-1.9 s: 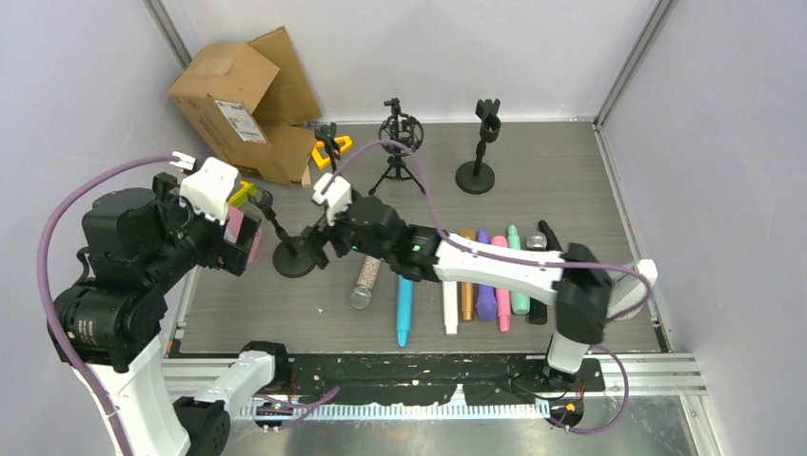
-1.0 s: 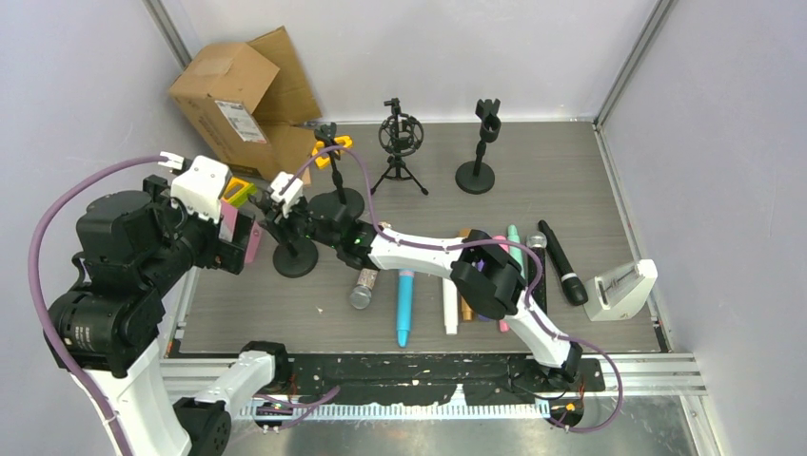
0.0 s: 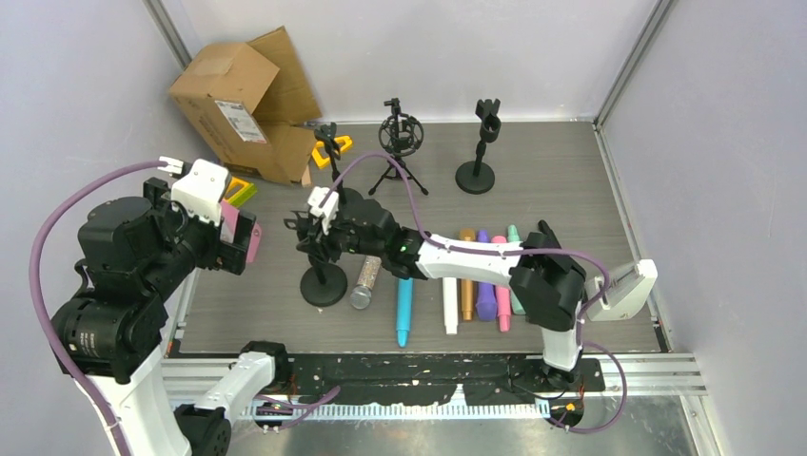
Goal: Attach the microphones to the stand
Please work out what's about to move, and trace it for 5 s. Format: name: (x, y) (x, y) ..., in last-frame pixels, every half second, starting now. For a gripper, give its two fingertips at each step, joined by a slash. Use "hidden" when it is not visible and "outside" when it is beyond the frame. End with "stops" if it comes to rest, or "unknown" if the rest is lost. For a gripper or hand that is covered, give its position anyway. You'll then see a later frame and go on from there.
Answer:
black round-base microphone stand: (317, 262) (333, 282) (348, 296) (354, 298) stops
blue microphone: (405, 304) (406, 304) (410, 304) (416, 305) (423, 306) (423, 306) (424, 306) (430, 298) (429, 275) (385, 250) (340, 225)
glittery microphone with silver head: (371, 267) (382, 268) (393, 269) (400, 270) stops
robot's left gripper: (195, 208)/(250, 228) (206, 211)/(258, 232) (212, 213)/(263, 234) (216, 213)/(266, 235) (220, 214)/(268, 238) (224, 228)/(271, 255) (231, 232)/(276, 261) (237, 235)/(280, 265) (255, 231)/(293, 269) (289, 221)/(318, 273) (315, 224)/(325, 281)
robot's right gripper: (298, 247)/(302, 238) (317, 276)/(321, 266) (335, 284)/(339, 274) (338, 297)/(347, 272) (375, 287)/(397, 263) (415, 299)/(432, 291) (418, 287)/(438, 281) (424, 288)/(437, 285) (425, 260)/(440, 259) (366, 191)/(380, 178) (308, 224)/(320, 201)

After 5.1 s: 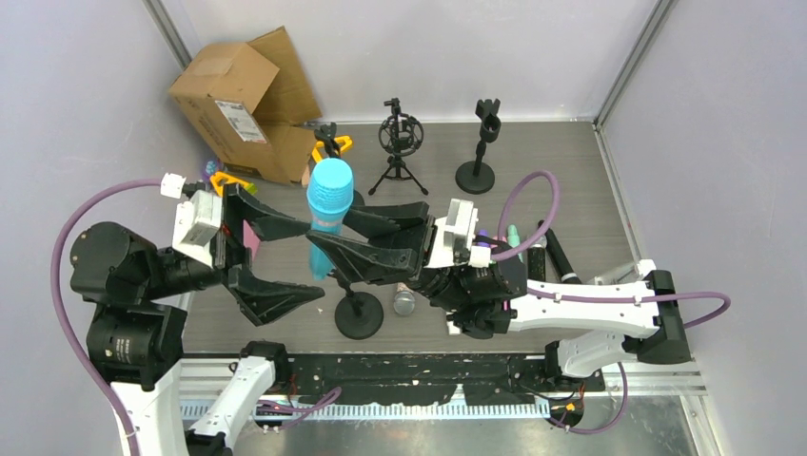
blue microphone: (327, 218) (312, 243) (305, 252) (306, 254) (306, 251) (313, 258) (320, 274) (324, 288) (330, 286) stops
robot's left gripper: (317, 223)/(325, 281) (320, 225)/(322, 277) (320, 254)/(319, 274) (321, 262)/(320, 281) (319, 261)/(317, 280) (317, 258)/(318, 271) (299, 225)/(324, 272) (271, 196)/(294, 222) (267, 194)/(291, 218) (264, 163)/(304, 178) (272, 202)/(308, 219)
robot's right gripper: (309, 231)/(320, 205) (304, 262)/(308, 233) (286, 267)/(290, 240) (300, 267)/(311, 212) (273, 280)/(280, 215) (261, 282)/(265, 244) (289, 291)/(299, 234) (402, 193)/(402, 192) (389, 219)/(396, 207) (375, 188)/(406, 166) (399, 213)/(431, 202)

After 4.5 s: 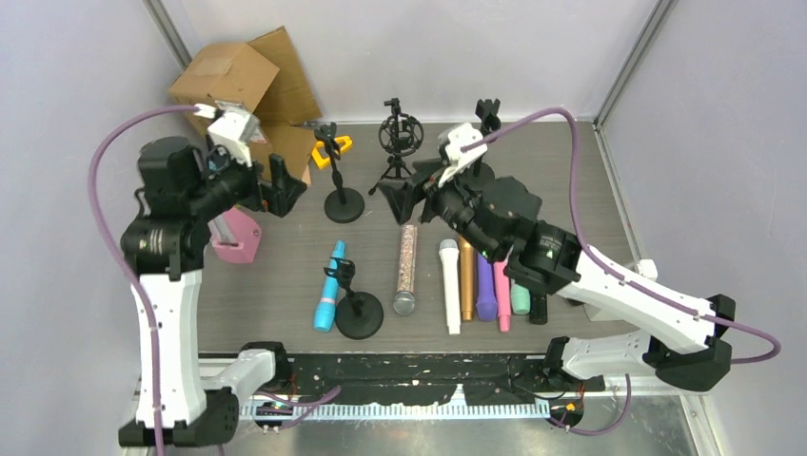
blue microphone: (330, 286) (330, 286) (330, 286) (330, 286) (330, 286) (323, 288) (298, 270) (289, 251) (303, 254) (311, 256) (311, 256)
robot's left gripper: (265, 166)/(305, 182) (274, 210)/(310, 226) (304, 245)/(334, 257) (327, 262)/(337, 266) (323, 261)/(341, 270) (321, 268)/(335, 277) (327, 269)/(328, 270) (324, 254)/(325, 255) (322, 255)/(323, 256) (308, 237)/(333, 257) (310, 228)/(312, 229)
robot's right gripper: (380, 183)/(412, 163) (400, 217)/(432, 206) (420, 218)/(452, 209) (424, 211)/(455, 203) (417, 206)/(447, 196) (421, 206)/(451, 196) (430, 202)/(461, 192) stops

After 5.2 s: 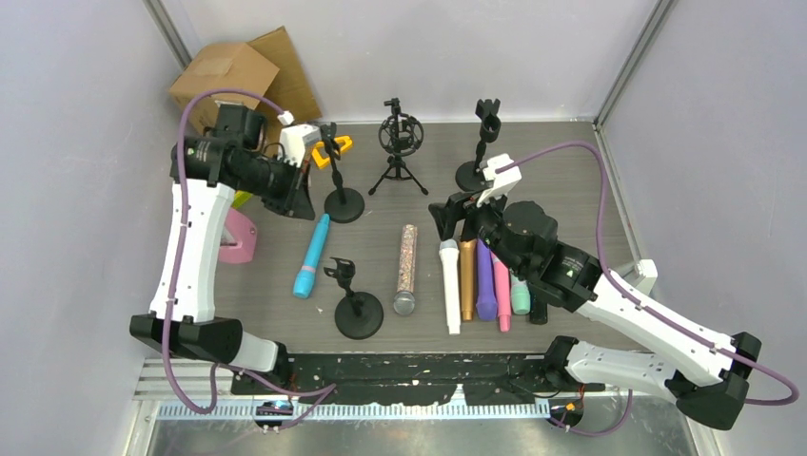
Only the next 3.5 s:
robot's left gripper: (314, 215)/(314, 216) (300, 217)/(330, 229) (282, 236)/(316, 252) (272, 238)/(308, 254) (251, 236)/(292, 249) (245, 230)/(287, 243) (237, 222)/(281, 234) (240, 219)/(284, 232)
robot's right gripper: (431, 206)/(460, 195) (434, 210)/(471, 196) (489, 189)/(528, 191) (538, 209)/(576, 218) (540, 216)/(575, 225) (539, 207)/(574, 218) stops

